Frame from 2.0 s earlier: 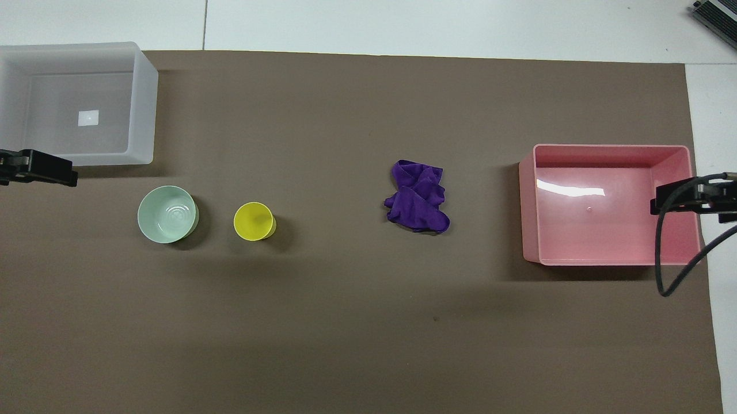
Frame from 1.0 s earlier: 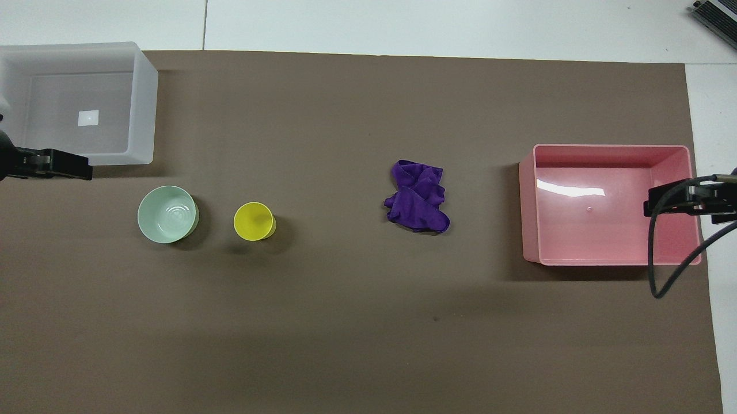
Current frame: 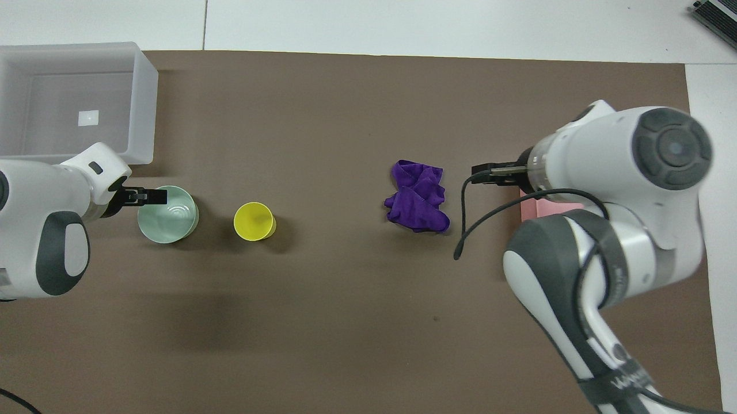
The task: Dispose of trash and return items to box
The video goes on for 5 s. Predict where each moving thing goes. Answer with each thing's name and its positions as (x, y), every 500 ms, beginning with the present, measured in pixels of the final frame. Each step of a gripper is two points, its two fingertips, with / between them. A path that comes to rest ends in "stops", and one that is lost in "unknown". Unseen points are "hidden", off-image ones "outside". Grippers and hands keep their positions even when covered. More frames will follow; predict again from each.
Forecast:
pale green bowl: (168, 214) (168, 214) (170, 200) (164, 190) (92, 128) (54, 90) (78, 96) (94, 106) stops
crumpled purple cloth: (418, 198) (418, 198) (418, 198) (418, 197) (430, 192) (455, 190) (598, 192) (614, 205) (598, 212) (591, 215) (591, 215)
robot's left gripper: (159, 194)/(115, 194) (169, 198)/(131, 197) (152, 196)/(149, 196) (121, 180)/(120, 180) (51, 125)/(49, 125) (18, 86)/(16, 86) (49, 99)/(48, 99) (67, 112)/(65, 112) (78, 95)/(42, 101) (118, 124)/(69, 125) (191, 183)/(144, 176)
robot's right gripper: (536, 177)/(485, 177) (460, 178)/(419, 180) (445, 185)/(407, 188) (431, 189)/(417, 189) (432, 183)/(427, 182) (503, 175)/(497, 174) (619, 178)/(613, 178) (628, 198)/(622, 197) (611, 204)/(599, 203) (630, 195)/(586, 191) (624, 196)/(576, 189)

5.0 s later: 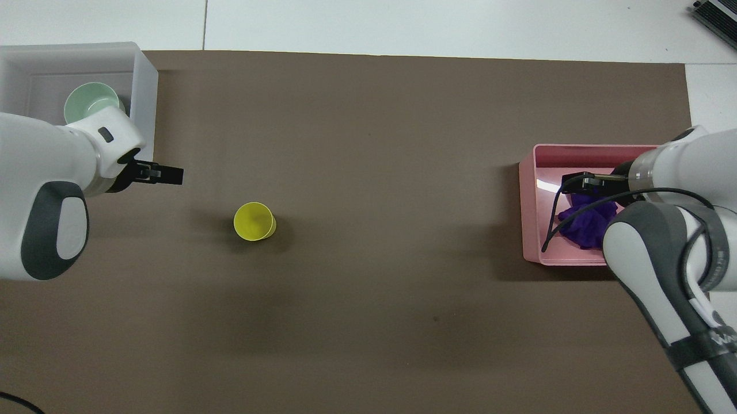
yellow cup: (254, 222) (254, 222) (256, 216) (231, 194) (161, 142) (93, 100) (76, 92) (82, 100) (85, 106) stops
robot's left gripper: (187, 181)/(140, 174) (247, 205)/(206, 195) (245, 209)/(237, 207) (227, 198)/(223, 198) (139, 136)/(136, 136) (68, 96)/(65, 96) (50, 93)/(47, 94) (71, 107)/(64, 108) (83, 100)/(40, 104) (103, 113)/(53, 105) (113, 158)/(60, 146)
robot's right gripper: (622, 195)/(573, 189) (665, 197)/(605, 190) (707, 203)/(641, 193) (701, 205)/(636, 197) stops

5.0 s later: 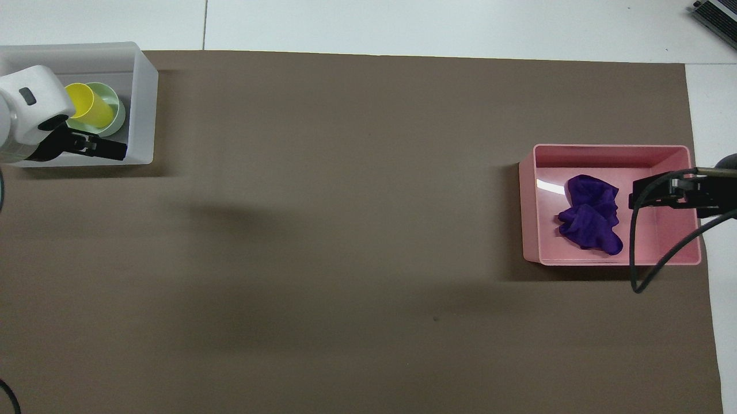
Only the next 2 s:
robot's left gripper: (115, 156)/(63, 144) (85, 175)/(26, 164) (77, 170)/(13, 167) (86, 176)/(24, 172) (85, 176)/(22, 173)

